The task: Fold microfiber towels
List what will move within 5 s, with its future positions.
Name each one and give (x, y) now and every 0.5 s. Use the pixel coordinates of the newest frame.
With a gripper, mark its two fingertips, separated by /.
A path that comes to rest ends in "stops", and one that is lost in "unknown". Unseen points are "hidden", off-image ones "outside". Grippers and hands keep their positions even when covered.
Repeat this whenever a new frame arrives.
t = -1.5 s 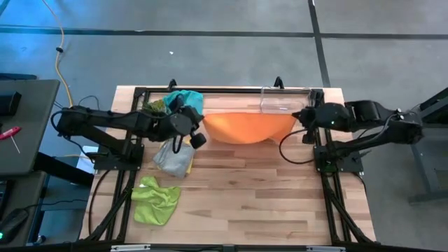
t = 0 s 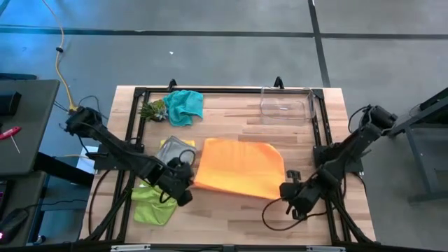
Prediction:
orange microfiber towel: (240, 168) (242, 169) (244, 169) (246, 168) (248, 164) stops
robot's left gripper: (193, 184)/(193, 184) (193, 196)/(193, 196) (201, 188)/(201, 188) (207, 161)/(207, 161) (207, 150)/(207, 150) (206, 146)/(206, 146) (205, 144)/(206, 144) (205, 141)/(207, 145) (214, 147)/(217, 152) (215, 164)/(217, 167) (213, 154)/(215, 158)
robot's right gripper: (283, 201)/(283, 201) (288, 207)/(288, 207) (288, 200)/(288, 200) (292, 164)/(292, 164) (291, 155)/(291, 155) (290, 154)/(290, 154) (290, 152)/(290, 152) (288, 153)/(293, 147) (287, 148)/(294, 140) (287, 165)/(293, 159) (285, 163)/(292, 157)

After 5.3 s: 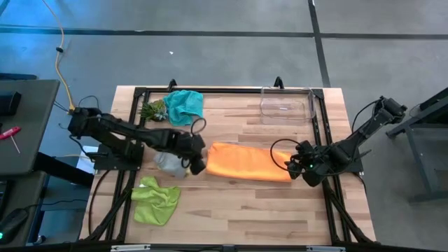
robot's left gripper: (202, 157)/(203, 158) (206, 158)/(206, 158) (217, 147)/(217, 147) (212, 154)/(212, 154) (215, 148)/(215, 148) (218, 135)/(221, 141) (221, 131)/(223, 139) (220, 135)/(221, 141) (221, 136)/(221, 136) (219, 133)/(221, 139) (218, 134)/(219, 139)

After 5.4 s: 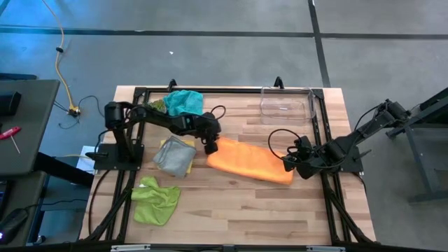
robot's left gripper: (219, 136)/(219, 138) (221, 135)/(221, 135) (216, 151)/(216, 151) (214, 163)/(214, 163) (217, 154)/(217, 154) (216, 145)/(216, 145) (215, 142)/(215, 142) (211, 134)/(215, 139) (206, 108)/(212, 115) (204, 122)/(205, 129) (203, 128)/(203, 136)
robot's right gripper: (282, 158)/(290, 155) (282, 159)/(289, 155) (283, 160)/(291, 156) (285, 159)/(293, 155) (286, 159)/(293, 155) (285, 159)/(292, 155) (285, 160)/(292, 155) (285, 160)/(292, 155) (283, 154)/(291, 149) (275, 151)/(281, 145) (273, 152)/(279, 145)

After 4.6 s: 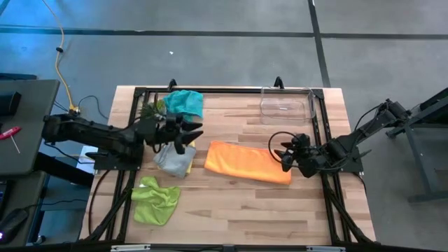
robot's right gripper: (274, 151)/(280, 145) (272, 151)/(278, 145) (271, 151)/(278, 145) (271, 151)/(277, 145) (274, 168)/(281, 166) (291, 176)/(301, 176) (283, 173)/(292, 174) (279, 165)/(286, 167) (290, 165)/(292, 165) (291, 163)/(291, 163) (270, 160)/(270, 160)

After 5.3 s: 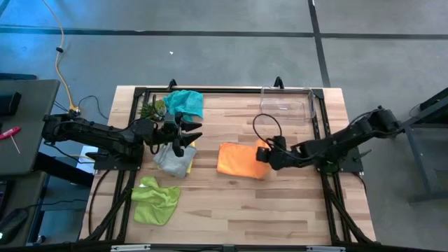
robot's left gripper: (202, 126)/(202, 134) (202, 125)/(202, 133) (202, 125)/(202, 133) (202, 125)/(202, 133) (202, 125)/(202, 133) (202, 125)/(202, 133) (202, 125)/(202, 133) (202, 125)/(203, 133) (203, 116)/(203, 125) (195, 102)/(193, 113) (194, 102)/(192, 113)
robot's right gripper: (257, 155)/(257, 155) (245, 154)/(245, 154) (242, 162)/(242, 162) (244, 159)/(244, 159) (240, 155)/(240, 155) (234, 151)/(238, 154) (249, 146)/(254, 144) (262, 157)/(267, 153) (240, 152)/(240, 152) (229, 162)/(229, 162) (238, 176)/(238, 176)

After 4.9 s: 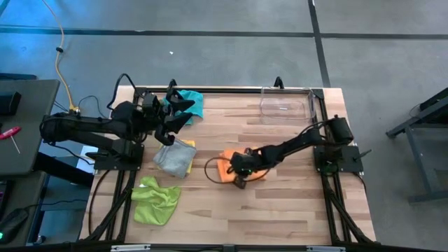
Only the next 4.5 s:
orange microfiber towel: (241, 165) (241, 172) (241, 172) (241, 171) (242, 171) (242, 171) (242, 167) (243, 163) (234, 151) (201, 144)
robot's left gripper: (194, 102)/(192, 113) (191, 101)/(189, 112) (192, 108)/(191, 119) (215, 147)/(216, 150) (221, 179)/(221, 179) (221, 182)/(221, 182) (220, 183)/(220, 183) (212, 163)/(212, 163) (159, 104)/(159, 104) (131, 90)/(131, 90)
robot's right gripper: (236, 173)/(236, 173) (234, 169)/(234, 169) (266, 164)/(269, 163) (261, 170)/(270, 170) (256, 173)/(264, 172) (253, 171)/(262, 171) (253, 169)/(258, 169) (254, 162)/(254, 162) (239, 147)/(239, 147) (201, 139)/(201, 139)

